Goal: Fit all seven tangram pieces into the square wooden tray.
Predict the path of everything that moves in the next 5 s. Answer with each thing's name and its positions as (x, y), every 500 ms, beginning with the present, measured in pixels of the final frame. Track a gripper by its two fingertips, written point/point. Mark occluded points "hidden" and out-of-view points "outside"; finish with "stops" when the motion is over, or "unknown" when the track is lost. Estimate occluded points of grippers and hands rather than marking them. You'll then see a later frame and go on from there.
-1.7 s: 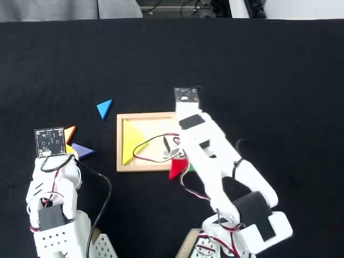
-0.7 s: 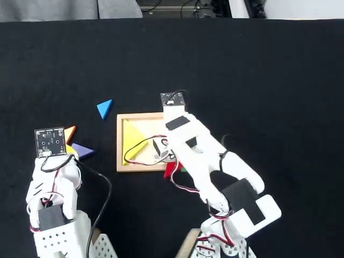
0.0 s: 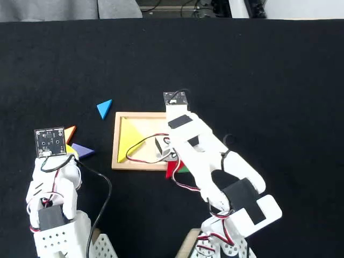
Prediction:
large red triangle: (177, 156) (166, 156) (155, 155) (145, 155) stops
left gripper: (60, 147)/(66, 146) (60, 147)/(66, 146) (60, 147)/(66, 146) (60, 147)/(66, 146) (60, 147)/(66, 146) (60, 147)/(66, 146) (60, 147)/(66, 146) (60, 147)/(66, 146) (54, 149)/(59, 147) (48, 150)/(53, 148) (59, 143)/(64, 142)
right gripper: (189, 154)/(167, 157) (174, 151)/(161, 160) (159, 147)/(155, 162) (146, 143)/(148, 164) (147, 141)/(148, 162) (152, 135)/(141, 147) (158, 133)/(146, 145) (182, 128)/(168, 137) (199, 124)/(182, 130) (202, 124)/(185, 128) (204, 126)/(187, 130)

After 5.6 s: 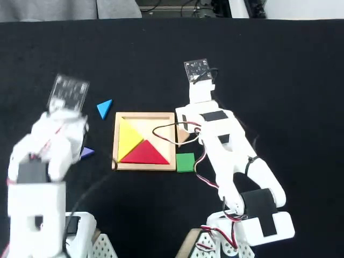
small blue triangle: (104, 108) (104, 108) hidden hidden hidden (99, 112) (83, 116) (84, 122) (82, 123) (81, 123) (78, 128)
left gripper: (71, 125)/(76, 126) (101, 93)/(108, 96) (111, 99)/(124, 105) (109, 102)/(121, 110) (107, 106)/(118, 114) (98, 108)/(108, 114) (72, 110)/(81, 114) (68, 112)/(80, 115) (76, 124)/(90, 131) (76, 122)/(91, 129) (77, 122)/(89, 127)

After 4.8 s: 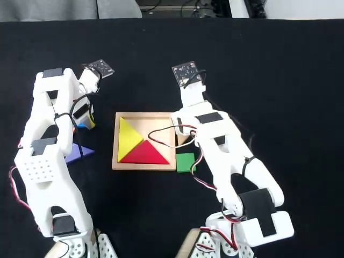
small blue triangle: (81, 123) (75, 135) (72, 138) (72, 138) hidden (72, 139) (70, 139) (70, 137) (68, 126) hidden hidden
orange parallelogram: (63, 138) hidden (24, 177) hidden hidden hidden hidden hidden hidden (24, 177) (24, 177)
left gripper: (76, 121)/(91, 128) (78, 119)/(88, 123) (74, 111)/(88, 114) (59, 135)/(71, 140) (69, 136)/(85, 142) (69, 139)/(86, 145) (68, 139)/(81, 146) (67, 136)/(80, 142) (75, 123)/(87, 130) (120, 119)/(127, 129) (135, 123)/(138, 134)
right gripper: (199, 130)/(183, 134) (199, 130)/(183, 134) (199, 130)/(183, 134) (199, 130)/(183, 134) (199, 130)/(183, 134) (198, 130)/(183, 135) (198, 130)/(183, 135) (198, 130)/(183, 135) (201, 129)/(185, 134) (214, 126)/(198, 129) (223, 125)/(206, 127)

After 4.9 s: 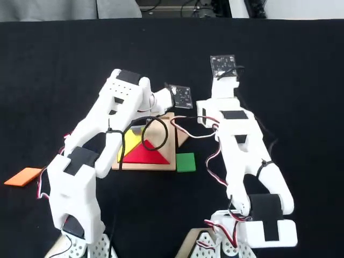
small blue triangle: hidden hidden (138, 123) (135, 125) hidden (133, 120) hidden (131, 123) stops
left gripper: (135, 123)/(138, 134) (135, 121)/(138, 131) (135, 119)/(141, 129) (134, 118)/(143, 127) (133, 115)/(143, 124) (139, 123)/(150, 132) (141, 124)/(151, 133) (117, 117)/(127, 123) (51, 135)/(62, 136) (51, 148)/(61, 148) (51, 161)/(60, 159)
right gripper: (223, 125)/(206, 127) (223, 125)/(206, 127) (223, 125)/(206, 127) (223, 125)/(206, 127) (223, 125)/(206, 127) (223, 125)/(206, 127) (223, 125)/(206, 127) (223, 125)/(206, 129) (224, 126)/(206, 133) (212, 136)/(200, 148) (200, 147)/(194, 163)

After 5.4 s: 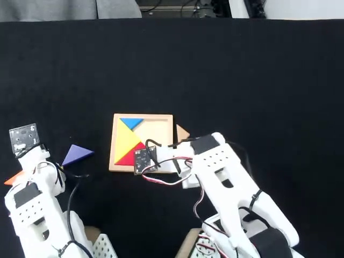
right gripper: (190, 155)/(189, 176) (187, 154)/(186, 175) (185, 152)/(185, 171) (178, 146)/(179, 164) (164, 135)/(158, 151) (149, 125)/(137, 138) (151, 124)/(141, 134) (153, 123)/(146, 131) (155, 123)/(149, 131) (156, 124)/(150, 131) (158, 126)/(153, 133)

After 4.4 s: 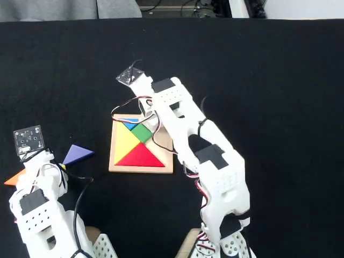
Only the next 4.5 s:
small tan triangle: hidden hidden (182, 135) hidden hidden hidden (190, 119) (190, 119) (189, 113) (189, 113)
right gripper: (156, 124)/(150, 131) (158, 126)/(152, 133) (156, 129)/(151, 136) (164, 134)/(158, 141) (181, 138)/(172, 147) (189, 134)/(178, 142) (204, 128)/(194, 134) (205, 125)/(196, 132) (204, 109)/(196, 114) (203, 89)/(193, 93)

